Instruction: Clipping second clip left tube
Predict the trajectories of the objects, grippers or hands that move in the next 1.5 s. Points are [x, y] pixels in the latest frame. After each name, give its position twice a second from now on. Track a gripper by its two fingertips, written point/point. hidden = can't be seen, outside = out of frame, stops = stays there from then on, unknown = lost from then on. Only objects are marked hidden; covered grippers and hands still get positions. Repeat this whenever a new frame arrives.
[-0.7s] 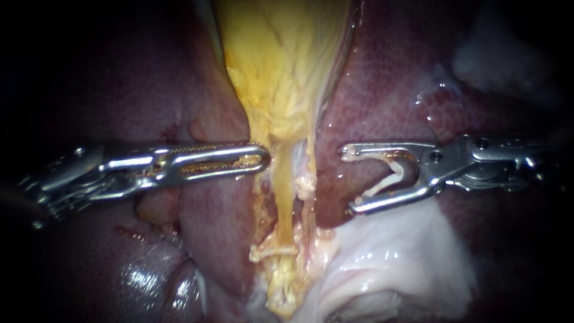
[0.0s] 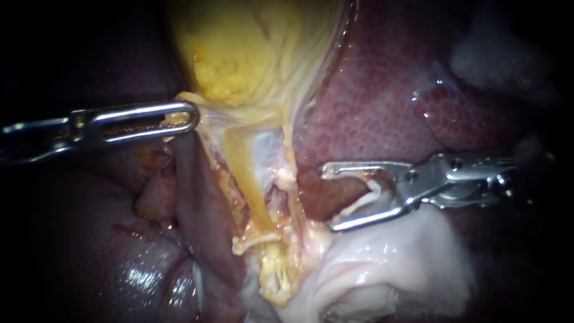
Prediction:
white surgical clip: [359, 196] [310, 214] [280, 239] [255, 250]
right gripper: [322, 169]/[329, 228] [282, 188]/[279, 244] [259, 217]/[253, 272] [225, 244]/[230, 273]

